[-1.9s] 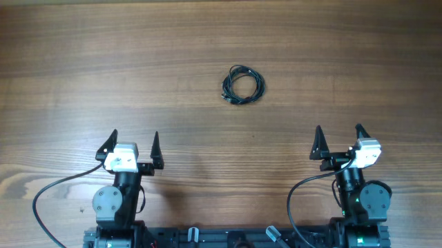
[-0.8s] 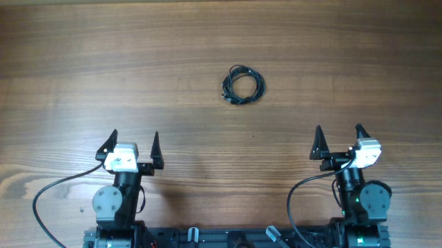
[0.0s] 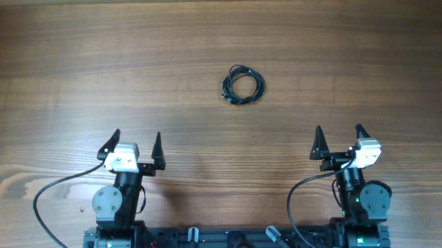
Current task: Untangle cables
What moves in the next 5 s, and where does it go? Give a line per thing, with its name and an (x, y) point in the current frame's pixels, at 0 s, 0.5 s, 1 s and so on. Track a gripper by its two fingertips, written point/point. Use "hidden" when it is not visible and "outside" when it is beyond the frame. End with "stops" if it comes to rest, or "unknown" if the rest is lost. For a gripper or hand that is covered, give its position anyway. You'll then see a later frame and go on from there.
robot's left gripper: (120, 130)/(158, 133) (132, 127)/(167, 135) (111, 129)/(152, 139) (74, 94)/(132, 109) (104, 49)/(149, 58) outside/(150, 19) (108, 20)/(154, 33) (124, 28)/(169, 40) (117, 27)/(164, 39) stops
robot's right gripper: (319, 126)/(356, 125) (319, 126)/(356, 125) (319, 126)/(356, 125) (319, 126)/(356, 125) (319, 126)/(356, 125) (320, 126)/(355, 125) (332, 129)/(370, 130) (358, 95)/(407, 96) (362, 14)/(403, 10) outside (340, 7)/(388, 3)

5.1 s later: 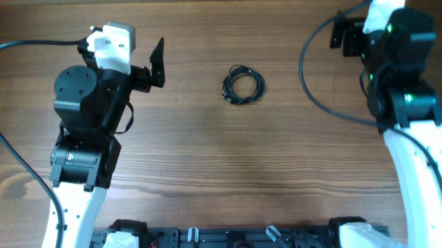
robot's left gripper: (114, 27)/(162, 39) (118, 32)/(164, 41) (104, 43)/(151, 49) (92, 59)/(136, 57) (116, 64)/(154, 59) (145, 79)/(177, 77) (179, 57)/(209, 69) (205, 48)/(227, 61) (221, 65)/(239, 78) (227, 69)/(242, 82) (232, 74)/(237, 79)
robot's right gripper: (340, 14)/(389, 10) (345, 52)/(394, 52) (343, 79)/(390, 80) (345, 80)/(392, 81) (335, 81)/(377, 85) (317, 86)/(351, 94) (282, 98)/(310, 93) (280, 106)/(307, 102) (280, 107)/(306, 103) (278, 110)/(305, 106) (278, 112)/(304, 108)

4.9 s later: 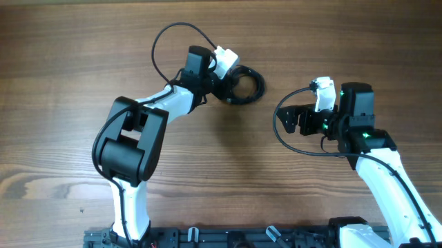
thin black cable: (242, 85) (242, 88) (241, 68) (239, 65) (237, 64) (240, 68) (247, 71) (245, 71) (244, 71) stops
black USB cable: (243, 86) (243, 90) (242, 74) (238, 78) (235, 81) (239, 84) (245, 87) (244, 85) (242, 85) (244, 90) (242, 92)
black USB cable: (243, 86) (243, 90) (242, 76) (240, 80) (237, 83) (239, 85) (244, 87) (243, 85) (241, 85) (243, 91) (240, 92)
robot's left gripper: (229, 72)/(239, 80) (235, 77)/(235, 77) (236, 53)/(236, 53) (236, 36)/(236, 36) (230, 40)/(230, 40) (249, 40)/(249, 40) stops
robot's right gripper: (278, 112)/(304, 108) (278, 113)/(304, 109) (278, 114)/(304, 109) (263, 105)/(285, 102) (257, 93)/(277, 93) (250, 88)/(269, 82) (246, 98)/(256, 88) (245, 96)/(263, 84) (255, 79)/(277, 78) (254, 85)/(269, 93) (254, 87)/(265, 94)

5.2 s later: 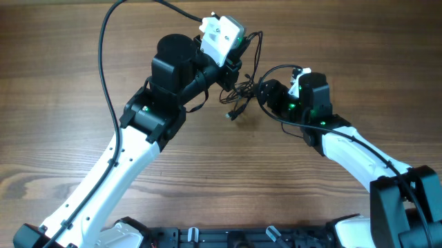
thin black cable: (243, 74) (245, 75) (246, 75) (247, 75) (241, 75) (246, 77) (249, 76) (232, 64) (226, 82) (223, 100) (234, 104)
black USB cable: (242, 93) (243, 94) (244, 94) (244, 94) (237, 94) (245, 95) (265, 93) (298, 85) (319, 101) (333, 114) (308, 102)
black USB cable: (240, 93) (242, 94) (242, 94) (242, 94) (235, 95) (243, 96) (265, 94) (296, 87) (322, 105) (342, 121) (322, 106)
robot's left gripper: (248, 41)/(248, 41) (252, 43)/(252, 43) (253, 41)/(253, 41) (252, 41)/(253, 41) (253, 41)/(253, 41) (253, 41)/(253, 41) (231, 40)/(231, 40) (169, 31)/(169, 31) (105, 21)/(105, 21) (122, 25)/(134, 27) (185, 37)/(198, 44)
robot's right gripper: (254, 87)/(269, 100) (252, 83)/(264, 95) (258, 97)/(258, 97) (250, 87)/(260, 99) (242, 92)/(253, 103) (252, 99)/(252, 99) (290, 89)/(290, 89) (352, 85)/(352, 85) (425, 113)/(425, 113) (412, 107)/(413, 108) (329, 59)/(329, 59)

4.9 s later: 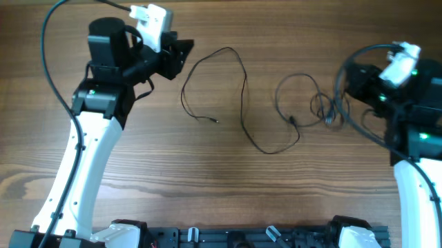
thin black cable: (235, 104) (225, 104) (224, 106) (223, 107) (223, 107) (223, 107) (224, 106) (224, 105) (224, 105) (223, 106) (223, 108)
black USB cable: (315, 103) (264, 92) (272, 93) (276, 94) (275, 96) (271, 95) (266, 93) (259, 89) (260, 94) (269, 110) (267, 109)
black USB cable: (331, 108) (266, 90) (273, 91) (276, 92) (272, 93) (269, 91) (268, 88) (257, 79) (247, 79) (246, 91) (242, 92)
robot's left gripper: (180, 36)/(194, 43) (190, 44)/(201, 50) (220, 70)/(231, 79) (248, 84)/(255, 95) (258, 89)/(261, 93) (258, 86)/(263, 96) (257, 98)/(257, 98) (244, 78)/(244, 78) (211, 50)/(212, 51) (169, 43)/(169, 43) (195, 54)/(199, 57)
robot's right gripper: (343, 64)/(343, 64) (290, 59)/(290, 59) (290, 60)/(291, 60) (288, 56)/(288, 56) (284, 58)/(284, 58) (284, 57)/(284, 57) (284, 55)/(284, 55) (288, 67)/(288, 67) (325, 86)/(326, 86) (344, 93)/(345, 93) (319, 66)/(319, 66)

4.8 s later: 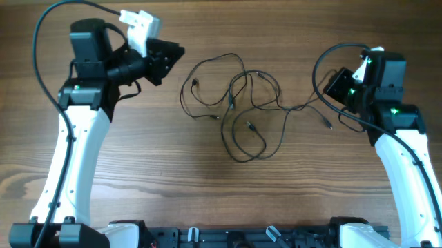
black USB cable: (271, 112) (263, 106) (256, 102) (256, 103) (255, 103) (253, 104) (252, 105) (252, 105) (257, 58) (268, 65) (296, 75)
black USB cable: (243, 93) (241, 91) (239, 90) (235, 90) (229, 88) (227, 87) (227, 87) (227, 87) (240, 72) (255, 83) (264, 84)
robot's left gripper: (180, 47)/(184, 50) (209, 64)/(212, 67) (221, 71)/(224, 74) (220, 73)/(223, 76) (214, 70)/(219, 74) (205, 62)/(211, 66) (195, 59)/(201, 62) (192, 61)/(198, 63) (200, 72)/(207, 76) (218, 68)/(223, 75) (228, 81)/(232, 86)
robot's right gripper: (331, 78)/(331, 78) (311, 31)/(311, 31) (277, 67)/(277, 67) (281, 64)/(299, 64) (287, 86)/(312, 86) (257, 104)/(282, 100) (256, 109)/(281, 106) (268, 112)/(273, 111) (275, 32)/(276, 32) (285, 6)/(285, 6) (384, 11)/(384, 11)

